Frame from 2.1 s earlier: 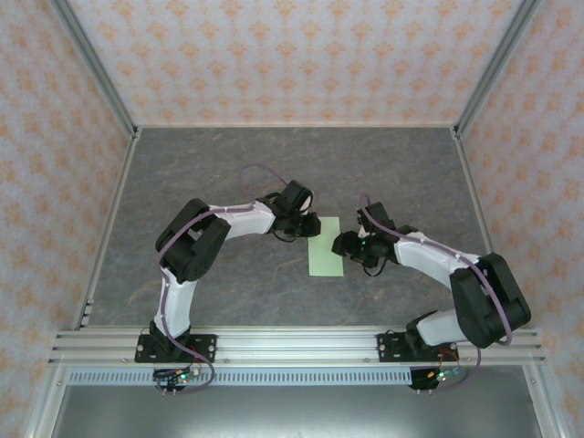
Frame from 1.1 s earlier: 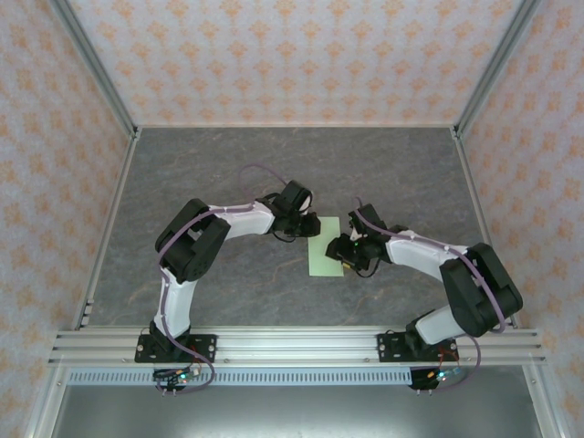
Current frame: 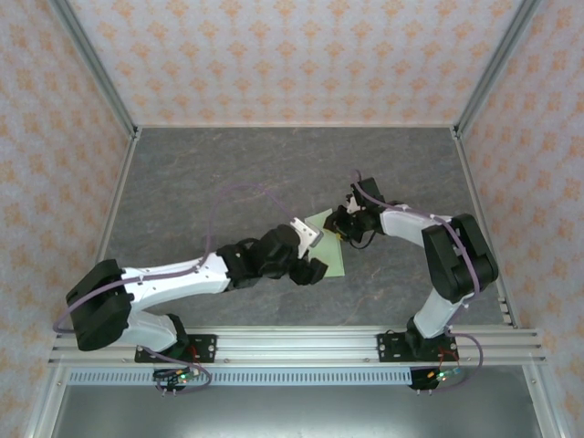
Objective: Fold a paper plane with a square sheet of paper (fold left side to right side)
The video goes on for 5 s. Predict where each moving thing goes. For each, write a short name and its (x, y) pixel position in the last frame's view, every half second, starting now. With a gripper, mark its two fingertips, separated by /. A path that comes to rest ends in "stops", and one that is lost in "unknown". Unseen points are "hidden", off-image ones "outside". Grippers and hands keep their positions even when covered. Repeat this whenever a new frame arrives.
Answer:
robot's left gripper: (308, 252)/(325, 265) (334, 261)/(352, 283) (325, 261)/(339, 277) (332, 269)/(332, 269) (329, 263)/(330, 264) (323, 263)/(324, 263) (320, 259)/(320, 259) (314, 253)/(314, 254) stops
robot's right gripper: (325, 229)/(330, 233) (326, 231)/(330, 234) (326, 231)/(329, 234) (326, 233)/(331, 236) (333, 206)/(347, 216) (357, 221)/(366, 229) (344, 258)/(346, 259) (341, 268)/(342, 269) stops

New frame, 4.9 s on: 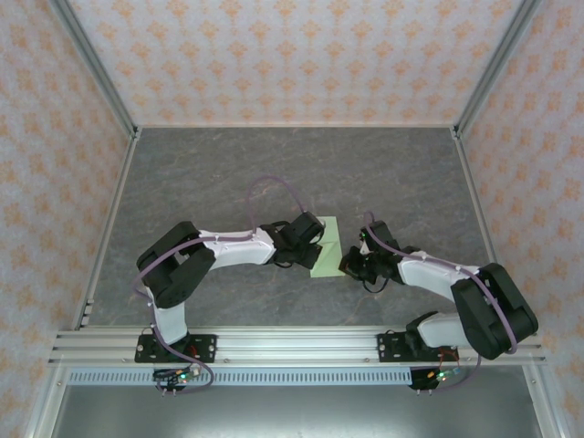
robot's left gripper: (311, 253)/(312, 253) (311, 253)/(311, 253) (310, 254)/(311, 254) (310, 254)/(311, 254) (310, 254)/(310, 254) (310, 254)/(311, 254) (310, 254)/(311, 254) (308, 253)/(312, 255) (317, 256)/(324, 258) (319, 266)/(324, 267) (316, 271)/(320, 271)
robot's right gripper: (341, 268)/(343, 269) (341, 268)/(343, 269) (341, 268)/(343, 269) (341, 265)/(343, 266) (327, 243)/(329, 245) (323, 246)/(324, 247) (327, 250)/(329, 251) stops

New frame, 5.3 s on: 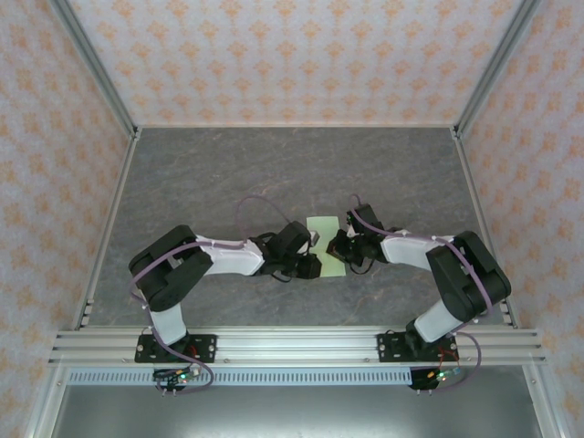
robot's left gripper: (316, 272)/(319, 272) (311, 282)/(313, 282) (315, 256)/(318, 256) (315, 268)/(319, 268) stops
robot's right gripper: (329, 252)/(331, 253) (327, 252)/(329, 253) (327, 252)/(328, 253) (326, 250)/(328, 251) (323, 252)/(325, 253) (322, 254)/(323, 255) (324, 252)/(326, 252) (338, 240)/(339, 241) (335, 248)/(336, 248) (325, 255)/(326, 256) (321, 258)/(322, 259)

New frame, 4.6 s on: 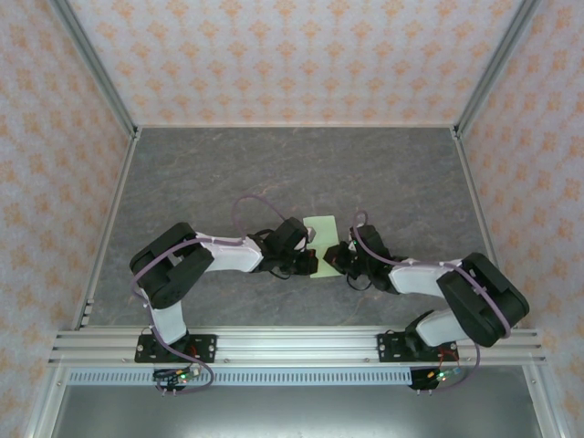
light green folded paper: (323, 246) (323, 246) (322, 247) (322, 247) (321, 247) (321, 247) (321, 246) (320, 245) (318, 215) (315, 185) (309, 174)
robot's left gripper: (316, 269)/(316, 269) (316, 269)/(316, 269) (315, 269)/(316, 269) (315, 269)/(316, 269) (311, 270)/(315, 270) (300, 247)/(316, 247) (312, 252)/(315, 252) (308, 249)/(310, 249) (296, 245)/(307, 245) (257, 213)/(281, 213) (282, 198)/(291, 203)
robot's right gripper: (324, 256)/(326, 257) (321, 258)/(322, 259) (321, 258)/(322, 259) (334, 251)/(335, 252) (343, 244)/(346, 246) (334, 242)/(343, 248) (330, 244)/(342, 252) (320, 250)/(330, 257) (318, 246)/(320, 248) (320, 203)/(320, 203) (305, 187)/(305, 187)

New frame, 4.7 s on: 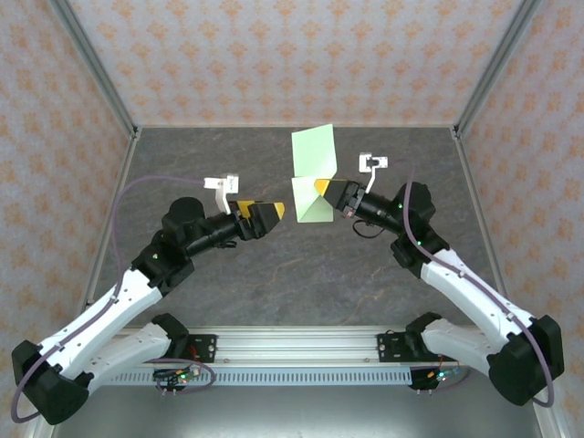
light green folded paper: (314, 173) (306, 175) (298, 176) (294, 201) (282, 222) (285, 241) (293, 246) stops
robot's left gripper: (265, 204)/(283, 206) (291, 201)/(297, 207) (297, 205)/(298, 206) (287, 222)/(287, 222) (263, 244)/(264, 244) (278, 256)/(280, 257) (298, 257)/(307, 267) (267, 231)/(288, 234) (254, 244)/(274, 238) (253, 240)/(272, 235) (249, 242)/(269, 237)
robot's right gripper: (317, 183)/(317, 183) (301, 190)/(301, 190) (302, 188)/(302, 188) (350, 201)/(366, 204) (417, 226)/(442, 235) (424, 230)/(449, 239) (420, 231)/(446, 240) (358, 228)/(381, 234) (306, 218)/(332, 227) (291, 221)/(320, 230) (280, 221)/(309, 227)

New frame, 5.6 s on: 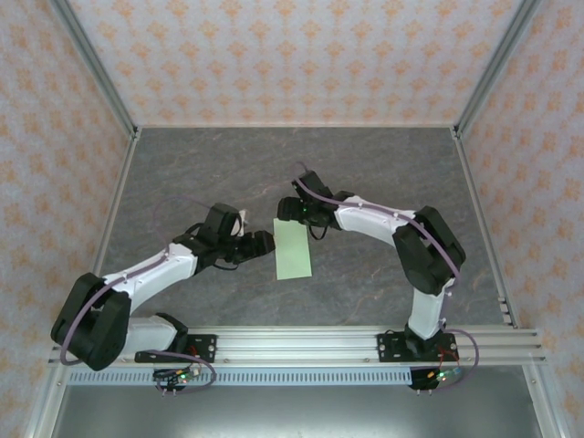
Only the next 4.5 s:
robot's left gripper: (256, 252)/(274, 246) (264, 254)/(280, 247) (272, 262)/(287, 255) (280, 259)/(286, 256) (283, 257)/(283, 257) (284, 254)/(284, 253) (283, 255)/(283, 255) (283, 255)/(283, 255) (278, 257)/(285, 253) (267, 236)/(277, 232)
robot's right gripper: (283, 212)/(307, 215) (281, 220)/(302, 223) (281, 220)/(302, 223) (281, 220)/(302, 224) (295, 224)/(323, 224) (290, 282)/(316, 262) (278, 287)/(299, 262) (282, 276)/(289, 267) (288, 269)/(288, 268) (289, 273)/(289, 272)

